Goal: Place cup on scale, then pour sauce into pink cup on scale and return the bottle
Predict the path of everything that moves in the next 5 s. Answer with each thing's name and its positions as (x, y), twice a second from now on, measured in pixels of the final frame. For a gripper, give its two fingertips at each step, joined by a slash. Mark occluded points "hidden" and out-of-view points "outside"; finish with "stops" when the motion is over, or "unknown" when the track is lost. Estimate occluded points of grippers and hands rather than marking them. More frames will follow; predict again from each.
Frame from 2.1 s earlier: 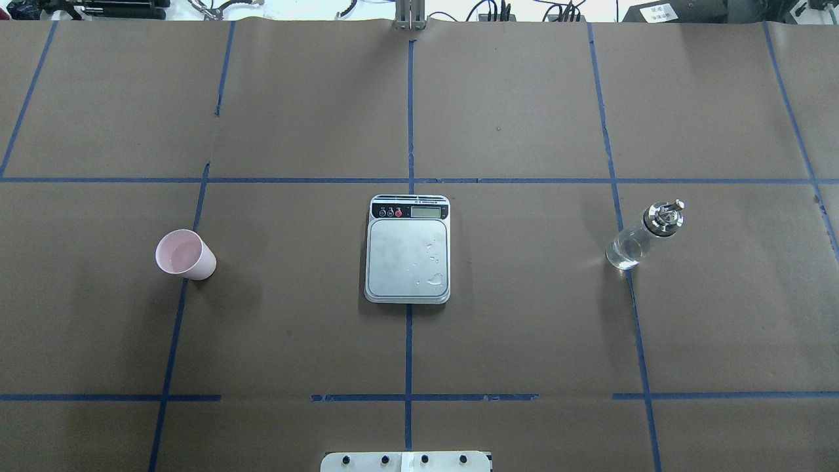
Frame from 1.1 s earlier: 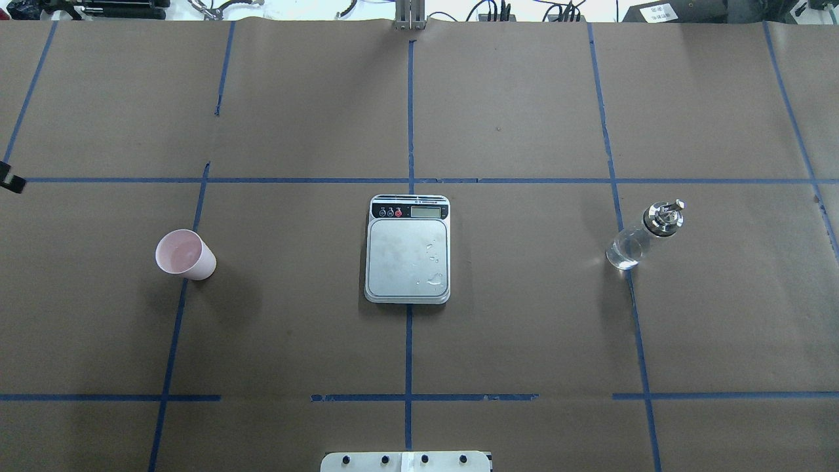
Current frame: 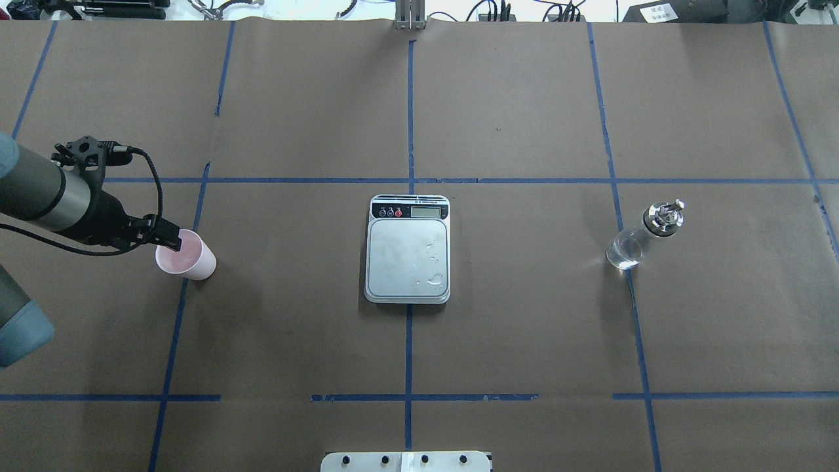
pink cup: (185, 254) (186, 254) (199, 252) (299, 225) (384, 235) (393, 237) (402, 239) stops
robot's left gripper: (129, 245)/(177, 246) (152, 257)/(183, 258) (178, 254)/(180, 254) (286, 232)/(288, 231) (367, 243)/(369, 243) (386, 246)/(388, 246) (370, 237)/(401, 235) (275, 193)/(319, 187) (219, 173)/(263, 170) (202, 160)/(248, 159) (200, 155)/(246, 155)
robot's right gripper: outside outside outside outside outside outside outside (775, 224)/(807, 216) (670, 266)/(699, 254) (628, 269)/(665, 258) (632, 272)/(679, 260)

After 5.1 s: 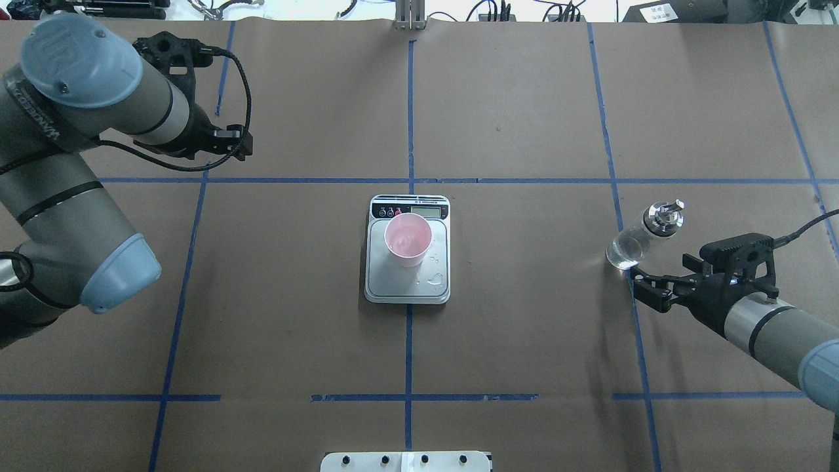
clear glass bottle with metal spout: (644, 236) (644, 236) (644, 236) (644, 234) (644, 230) (645, 227) (662, 215) (595, 198) (547, 192) (516, 192) (513, 197)
robot's left gripper: (194, 153)/(240, 155) (160, 142)/(207, 152) (155, 140)/(203, 152) (155, 140)/(204, 151) (154, 138)/(203, 150) (153, 131)/(203, 142) stops
robot's right gripper: (633, 271)/(680, 260) (621, 264)/(670, 255) (615, 261)/(663, 253) (608, 244)/(656, 238) (603, 235)/(651, 230) (618, 225)/(652, 221) (632, 210)/(669, 205) (576, 196)/(614, 186) (533, 191)/(568, 174) (508, 198)/(535, 174) (512, 198)/(529, 171)

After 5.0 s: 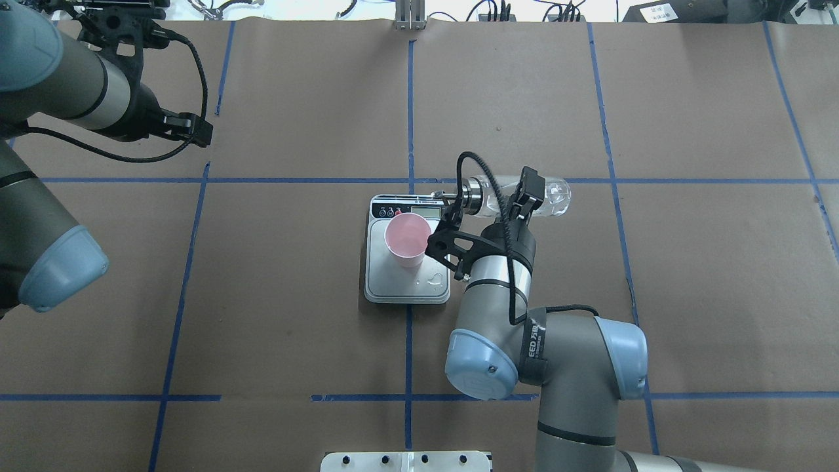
clear glass bottle with metal spout: (513, 197) (514, 195) (517, 190) (517, 186) (515, 180) (514, 176) (516, 172) (516, 170) (517, 168) (523, 172) (531, 188)
robot's right gripper: (512, 198)/(529, 171) (519, 195)/(530, 168) (524, 190)/(528, 162) (525, 186)/(522, 158) (524, 182)/(518, 153) (527, 175)/(516, 148) (530, 171)/(516, 144) (531, 170)/(515, 143) (531, 167)/(515, 140) (531, 170)/(525, 141) (525, 195)/(540, 170)

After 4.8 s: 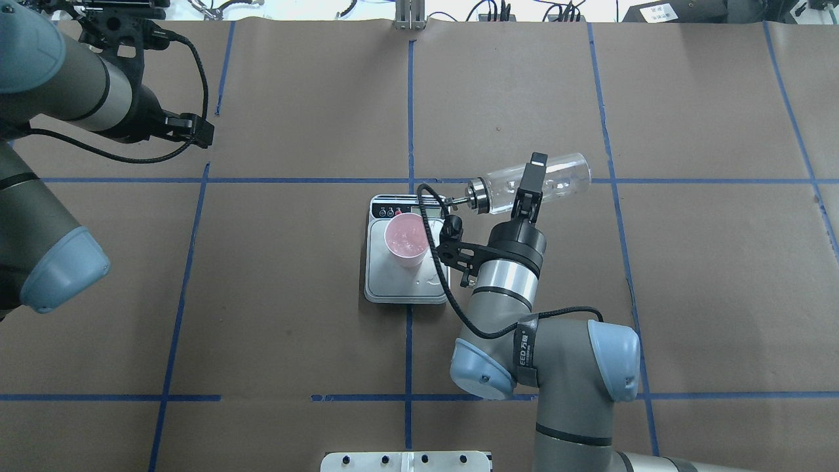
clear glass bottle with metal spout: (530, 182) (534, 201) (539, 219) (600, 228) (635, 232) (639, 234) stops
robot's left gripper: (151, 133)/(204, 142) (150, 132)/(203, 141) (150, 132)/(203, 140) (150, 132)/(203, 141) (150, 132)/(203, 141) (150, 133)/(204, 141) (150, 132)/(204, 140) (150, 132)/(204, 140) (142, 136)/(197, 144) (106, 133)/(160, 149) (38, 110)/(84, 130)
robot's right gripper: (533, 184)/(540, 158) (499, 204)/(529, 186) (515, 213)/(552, 209) (580, 216)/(616, 218) (609, 219)/(644, 223) (611, 226)/(646, 229) (611, 230)/(653, 234) (606, 237)/(655, 242) (629, 272)/(680, 276) (667, 291)/(721, 290) (745, 264)/(796, 257)

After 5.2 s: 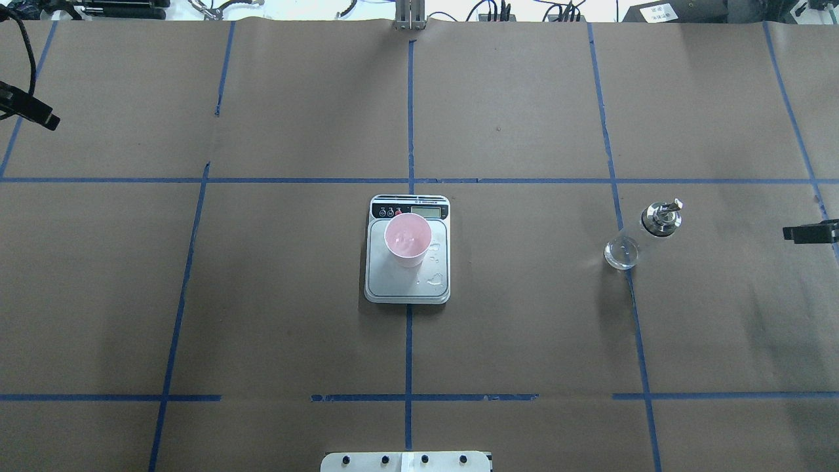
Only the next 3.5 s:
robot's left gripper: (5, 104)/(51, 123) outside outside outside outside outside stops
robot's right gripper: (789, 232)/(836, 225) outside outside outside outside outside stops

